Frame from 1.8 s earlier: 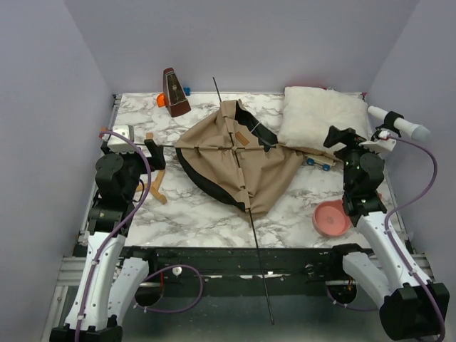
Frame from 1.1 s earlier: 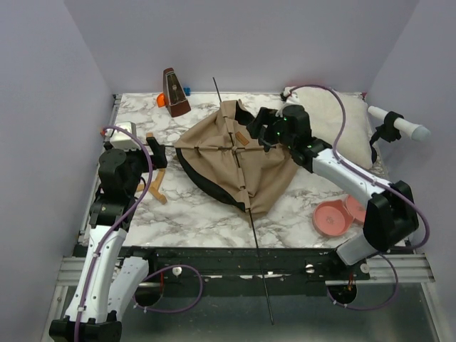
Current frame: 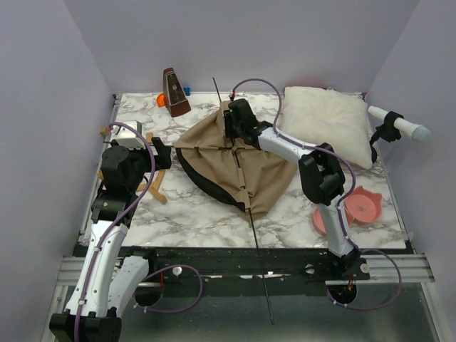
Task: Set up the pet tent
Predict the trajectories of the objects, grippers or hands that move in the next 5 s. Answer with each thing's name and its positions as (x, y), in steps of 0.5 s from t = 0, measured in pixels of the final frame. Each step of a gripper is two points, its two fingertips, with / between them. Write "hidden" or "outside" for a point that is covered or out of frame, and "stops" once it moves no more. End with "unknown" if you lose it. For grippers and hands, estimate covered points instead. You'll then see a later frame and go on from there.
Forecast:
tan fabric pet tent with black poles: (237, 158) (237, 158) (243, 167) (255, 196) (258, 207) (257, 207) (258, 210) (260, 216) stops
robot's left gripper: (144, 147)/(169, 146) (146, 148)/(171, 147) (149, 147)/(174, 148) (177, 151)/(199, 157) (182, 153)/(203, 159) (176, 152)/(198, 158) (176, 153)/(198, 159) (179, 154)/(200, 160) (201, 149)/(220, 152) (214, 167)/(231, 170) (223, 177)/(224, 177)
robot's right gripper: (226, 130)/(236, 129) (227, 131)/(232, 130) (233, 137)/(233, 137) (249, 168)/(249, 168) (240, 154)/(257, 149) (212, 140)/(223, 135) (215, 143)/(215, 143) (236, 158)/(236, 158) (240, 168)/(240, 168) stops

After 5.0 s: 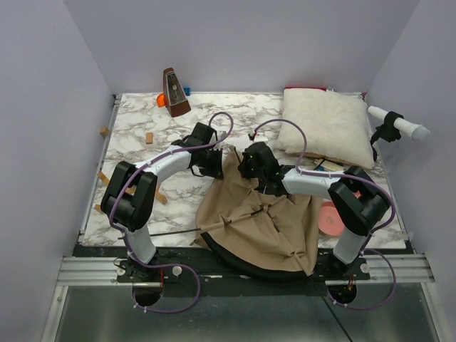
robot's right gripper: (240, 167)/(240, 167) (240, 168)/(240, 168) (240, 169)/(240, 169) (239, 170)/(239, 170) (235, 172)/(235, 172) (235, 174)/(235, 174) (231, 170)/(231, 170) (226, 164)/(226, 164) (227, 163)/(233, 163) (234, 171)/(249, 168) (260, 194)/(274, 191)

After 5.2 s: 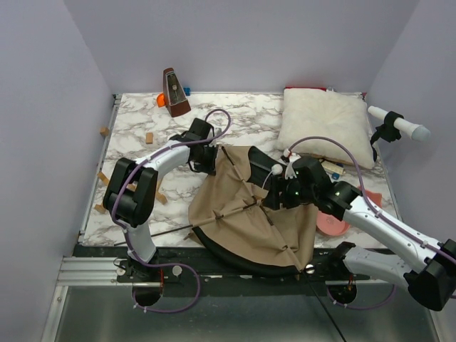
tan fabric pet tent with black poles: (253, 212) (252, 210) (252, 210) (246, 208) (238, 201) (242, 175) (241, 159) (240, 145) (239, 140) stops
small toy cart with blue wheels: (330, 169) (328, 169) (328, 169) (328, 169) (325, 169) (321, 165) (319, 161) (318, 156) stops
robot's left gripper: (215, 173)/(215, 173) (211, 170)/(211, 170) (211, 170)/(211, 170) (211, 169)/(211, 169) (202, 163)/(217, 166) (188, 140)/(211, 145) (207, 175)/(224, 181) (225, 205)/(238, 212) (239, 222)/(249, 227) (245, 229)/(245, 229) (243, 224)/(243, 224)
robot's right gripper: (263, 203)/(277, 201) (276, 235)/(287, 235) (279, 247)/(286, 247) (276, 248)/(276, 248) (267, 235)/(267, 235) (262, 208)/(262, 208) (246, 173)/(246, 173) (245, 161)/(245, 161) (243, 157)/(243, 157) (241, 155)/(243, 155) (252, 154)/(271, 151)

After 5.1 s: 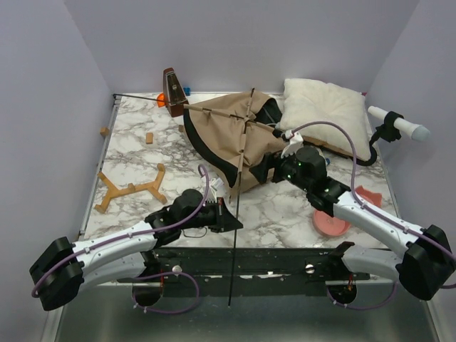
tan fabric pet tent with black poles: (239, 139) (237, 137) (236, 135) (235, 134) (236, 134) (239, 134) (238, 127) stops
robot's left gripper: (242, 224)/(242, 224) (237, 221)/(237, 221) (236, 219)/(236, 219) (232, 210)/(232, 210) (229, 201)/(229, 201) (231, 192)/(231, 192) (234, 178)/(234, 178) (233, 180)/(233, 180) stops
robot's right gripper: (251, 168)/(268, 162) (242, 180)/(257, 166) (236, 178)/(243, 170) (233, 174)/(233, 174) (233, 187)/(233, 187) (234, 195)/(234, 195) (233, 203)/(247, 189) (232, 155)/(248, 151) (235, 142)/(240, 142) (230, 142)/(233, 143) (226, 144)/(228, 145)

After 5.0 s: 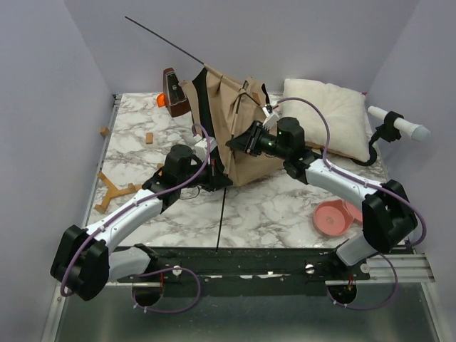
tan fabric pet tent with black poles: (239, 127) (238, 127) (239, 127) (240, 125) (241, 123) (242, 119) (243, 119) (245, 116) (247, 115) (249, 114) (255, 108)
robot's left gripper: (232, 180)/(232, 180) (226, 178)/(236, 182) (218, 205)/(229, 210) (217, 228)/(218, 229) (220, 227)/(220, 227) (223, 220)/(223, 220) (222, 219)/(222, 219) (220, 203)/(220, 203) (218, 191)/(218, 191) (221, 179)/(221, 179) (222, 168)/(222, 168)
robot's right gripper: (226, 144)/(228, 145) (226, 146)/(226, 146) (226, 144)/(226, 144) (226, 143)/(226, 143) (229, 141)/(239, 142) (234, 169)/(244, 160) (229, 164)/(230, 163) stops

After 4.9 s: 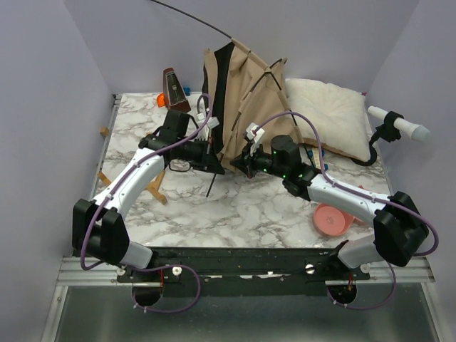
tan fabric pet tent with black poles: (254, 110) (258, 101) (259, 98) (259, 98) (259, 98) (258, 99) (257, 102) (254, 110) stops
robot's left gripper: (224, 170)/(224, 170) (221, 155)/(221, 155) (221, 152)/(221, 152) (221, 153)/(221, 153) (221, 152)/(221, 152) (221, 152)/(221, 152) (220, 159)/(220, 159) (218, 167)/(218, 167) (208, 161)/(220, 167) (205, 196)/(214, 199) (209, 198)/(209, 198)
robot's right gripper: (229, 165)/(229, 165) (223, 192)/(230, 185) (228, 150)/(242, 144) (229, 118)/(240, 120) (231, 105)/(239, 107) (222, 104)/(228, 106) (212, 122)/(217, 122) (212, 135)/(213, 135) (212, 142)/(212, 142) stops

